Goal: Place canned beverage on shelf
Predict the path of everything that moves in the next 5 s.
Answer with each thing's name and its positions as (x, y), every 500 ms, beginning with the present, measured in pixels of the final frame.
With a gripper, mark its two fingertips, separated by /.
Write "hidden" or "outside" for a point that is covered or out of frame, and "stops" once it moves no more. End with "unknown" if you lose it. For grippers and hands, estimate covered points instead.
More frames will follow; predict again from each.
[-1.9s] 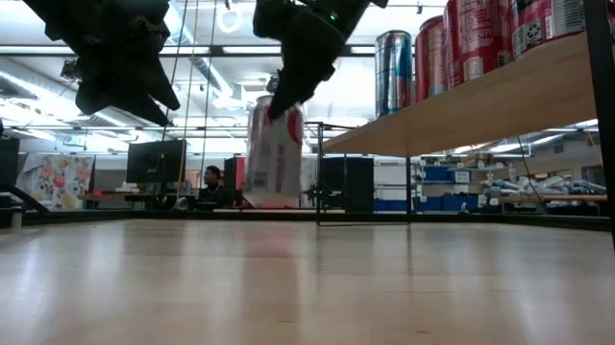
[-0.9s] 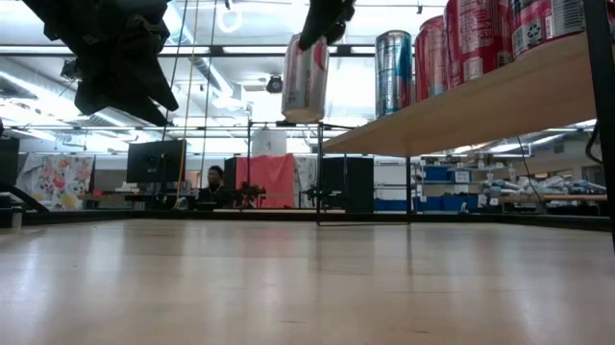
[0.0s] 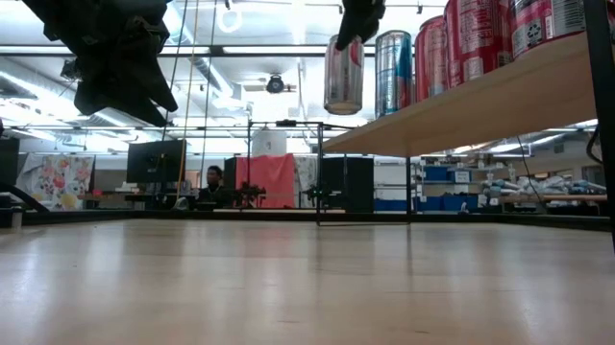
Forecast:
silver Diet Coke can: (344, 75) (357, 94) (357, 100) stops
robot's left gripper: (166, 125)/(176, 110) (166, 125)/(176, 110) (164, 125)/(174, 109) (163, 125)/(173, 109) (165, 123)/(175, 107) (167, 122)/(177, 106) (167, 122)/(177, 105) (168, 109)/(177, 83) (183, 105)/(192, 80) (223, 77)/(232, 51) (226, 81)/(235, 55)
robot's right gripper: (339, 41)/(343, 52) (351, 62)/(354, 72) (350, 73)/(355, 82) (352, 60)/(358, 69) (326, 39)/(337, 52) (327, 55)/(336, 67) (340, 62)/(350, 71) (317, 38)/(327, 51) outside/(305, 17) (311, 19)/(325, 32) (328, 47)/(348, 58)

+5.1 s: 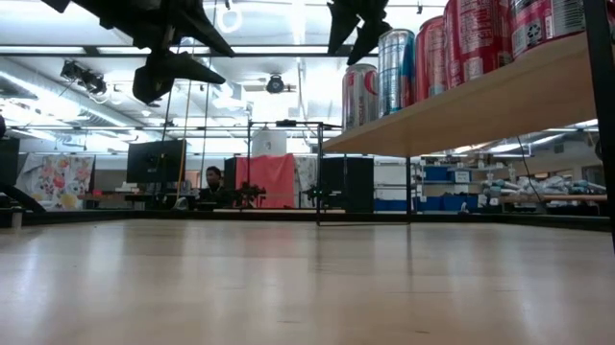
robot's left gripper: (225, 81)/(235, 55) (225, 81)/(235, 55) (225, 80)/(234, 54) (225, 80)/(234, 54) (225, 80)/(234, 54) (224, 81)/(232, 56) (217, 87)/(225, 62) (219, 40)/(221, 10) (192, 37)/(193, 9) (179, 49)/(178, 20) (176, 76)/(175, 47)
robot's right gripper: (330, 49)/(350, 60) (337, 65)/(354, 77) (349, 63)/(354, 75) (355, 63)/(355, 74) (353, 64)/(356, 74) (355, 68)/(360, 74) (346, 45)/(354, 56) outside outside outside/(441, 2) outside/(470, 26)

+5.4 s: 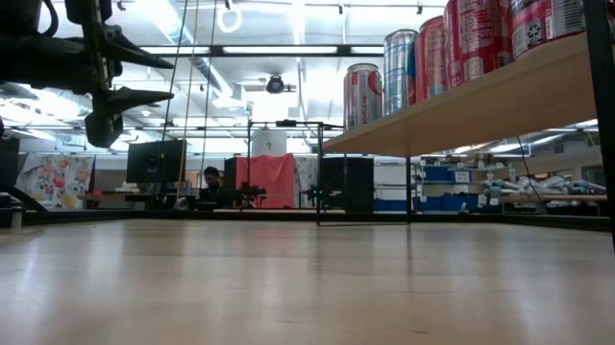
robot's left gripper: (174, 93)/(173, 65) (170, 86)/(168, 57) (165, 95)/(163, 66) (163, 99)/(162, 69) (159, 95)/(157, 63) (158, 94)/(156, 62) (161, 85)/(157, 52) (151, 130)/(147, 109) (146, 145)/(142, 127) stops
robot's right gripper: (474, 24)/(478, 67) (486, 42)/(494, 81) (489, 65)/(506, 97) (489, 86)/(509, 116) (479, 105)/(499, 139) (486, 115)/(507, 149) (481, 108)/(499, 144) (476, 111)/(497, 141) stops

